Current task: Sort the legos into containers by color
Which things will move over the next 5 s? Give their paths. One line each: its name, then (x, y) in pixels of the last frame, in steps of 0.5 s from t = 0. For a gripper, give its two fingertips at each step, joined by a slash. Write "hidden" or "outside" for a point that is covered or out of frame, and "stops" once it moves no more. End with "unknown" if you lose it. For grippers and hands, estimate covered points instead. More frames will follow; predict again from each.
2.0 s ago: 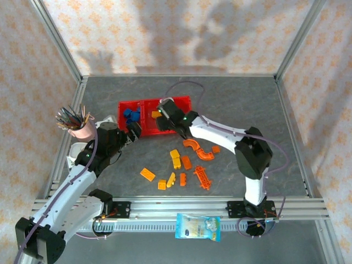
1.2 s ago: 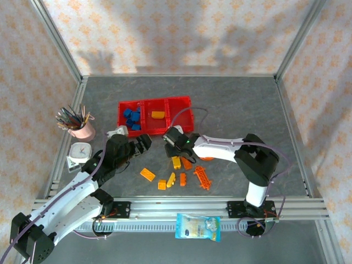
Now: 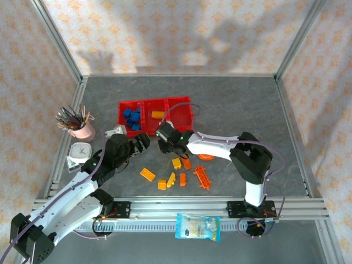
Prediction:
yellow square brick: (177, 163) (177, 163) (177, 163) (177, 163) (177, 163) (177, 163) hidden hidden hidden hidden (150, 117)
robot's left gripper: (129, 145)/(142, 133) (121, 135)/(134, 122) (119, 134)/(132, 121) (126, 135)/(139, 124) (133, 145)/(146, 135) (131, 147)/(143, 136) (129, 147)/(141, 136) (128, 146)/(140, 135) (119, 137)/(132, 124) (117, 137)/(129, 123) (121, 137)/(133, 125)
robot's right gripper: (163, 143)/(168, 142) (150, 112)/(156, 112) (149, 113)/(158, 111) (162, 128)/(174, 126) (172, 151)/(187, 148) (171, 161)/(184, 159) (172, 161)/(179, 159) (168, 153)/(173, 152) (158, 121)/(163, 120) (150, 112)/(158, 111) (157, 121)/(167, 118)

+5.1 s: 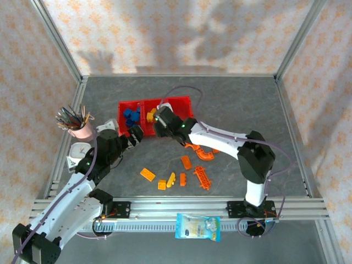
yellow curved brick: (171, 179) (171, 179) (171, 179) (171, 179) (171, 179) (171, 179) (171, 177) (165, 144) (157, 121) stops
robot's left gripper: (122, 137)/(134, 125) (131, 143)/(144, 132) (130, 147)/(142, 136) (127, 148)/(140, 137) (126, 148)/(139, 137) (125, 149)/(138, 138) (125, 149)/(137, 138) (124, 143)/(137, 131) (118, 135)/(130, 121) (120, 135)/(132, 122) (117, 141)/(129, 128)
robot's right gripper: (158, 125)/(170, 122) (168, 147)/(181, 146) (172, 167)/(186, 166) (167, 171)/(177, 171) (167, 173)/(175, 173) (167, 174)/(174, 174) (169, 171)/(173, 171) (166, 139)/(170, 139) (156, 107)/(160, 107) (156, 110)/(165, 109) (155, 141)/(167, 137)

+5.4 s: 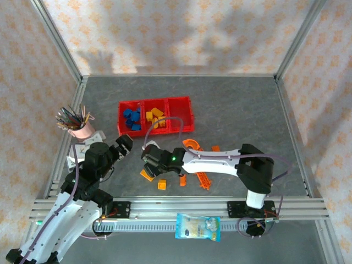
yellow flat rectangular brick: (147, 174) hidden hidden hidden hidden hidden hidden hidden (158, 114) stops
robot's left gripper: (112, 149)/(122, 135) (109, 152)/(119, 137) (108, 152)/(118, 137) (108, 152)/(118, 137) (112, 147)/(123, 132) (117, 139)/(129, 124) (117, 138)/(129, 124) (117, 142)/(128, 129) (118, 150)/(130, 137) stops
robot's right gripper: (149, 166)/(160, 159) (147, 177)/(157, 168) (146, 176)/(153, 170) (147, 174)/(151, 170) (151, 136)/(155, 134) (152, 111)/(159, 110) (154, 117)/(164, 115) (153, 144)/(166, 140) (154, 172)/(171, 168) (157, 180)/(171, 177) (162, 181)/(169, 179)

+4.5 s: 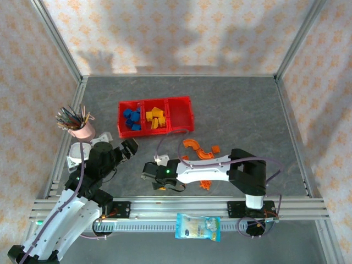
yellow square brick: (162, 185) hidden hidden hidden (156, 116) stops
orange curved tube piece: (191, 144) (191, 144) (191, 144) (191, 144) (191, 144) (191, 144) hidden hidden (191, 144) (189, 144) (182, 122)
robot's left gripper: (118, 152)/(129, 139) (118, 152)/(129, 139) (118, 152)/(130, 139) (117, 141)/(129, 127) (118, 137)/(129, 123) (122, 135)/(134, 122) (136, 138)/(148, 127) (138, 139)/(149, 127) (136, 138)/(147, 127) (134, 139)/(147, 127) (136, 132)/(149, 120)
robot's right gripper: (157, 179)/(171, 177) (162, 181)/(169, 179) (161, 166)/(166, 165) (156, 117)/(162, 117) (153, 105)/(163, 105) (169, 114)/(183, 113) (187, 143)/(202, 139) (192, 147)/(204, 143) (192, 148)/(201, 145) (191, 147)/(196, 145) (185, 130)/(191, 129)

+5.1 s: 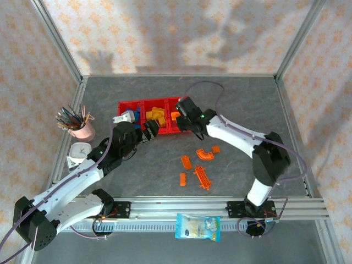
orange curved tube piece: (205, 155) (205, 155) (205, 155) (205, 155) hidden (196, 154) (197, 154) (191, 135) (182, 117) (180, 119) (179, 121)
robot's left gripper: (137, 130)/(150, 119) (132, 126)/(146, 114) (135, 126)/(149, 116) (144, 135)/(157, 126) (142, 134)/(155, 124) (141, 134)/(155, 124) (139, 134)/(152, 123) (139, 133)/(153, 123) (140, 126)/(155, 116) (139, 124)/(154, 114) (146, 130)/(160, 121)
robot's right gripper: (182, 121)/(187, 120) (177, 107)/(186, 107) (192, 119)/(206, 120) (205, 148)/(221, 152) (190, 158)/(208, 159) (186, 147)/(201, 147) (189, 146)/(198, 146) (187, 135)/(192, 135) (178, 102)/(183, 103) (182, 104)/(193, 106) (209, 124)/(223, 129)

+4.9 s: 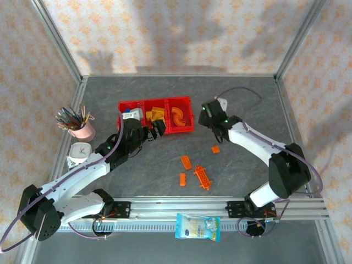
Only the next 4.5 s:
small orange square brick: (216, 149) (216, 149) hidden hidden hidden hidden hidden (183, 116) hidden (184, 116)
robot's left gripper: (143, 127)/(158, 118) (151, 133)/(165, 124) (150, 134)/(164, 124) (149, 133)/(163, 123) (149, 133)/(162, 123) (144, 133)/(157, 123) (139, 134)/(153, 123) (141, 135)/(155, 124) (141, 138)/(155, 128) (138, 147)/(151, 136)
robot's right gripper: (205, 115)/(219, 119) (212, 138)/(226, 143) (207, 146)/(218, 147) (207, 148)/(213, 149) (201, 134)/(206, 135) (186, 106)/(191, 107) (177, 102)/(185, 103) (181, 105)/(190, 105) (184, 137)/(196, 136) (178, 159)/(190, 156)

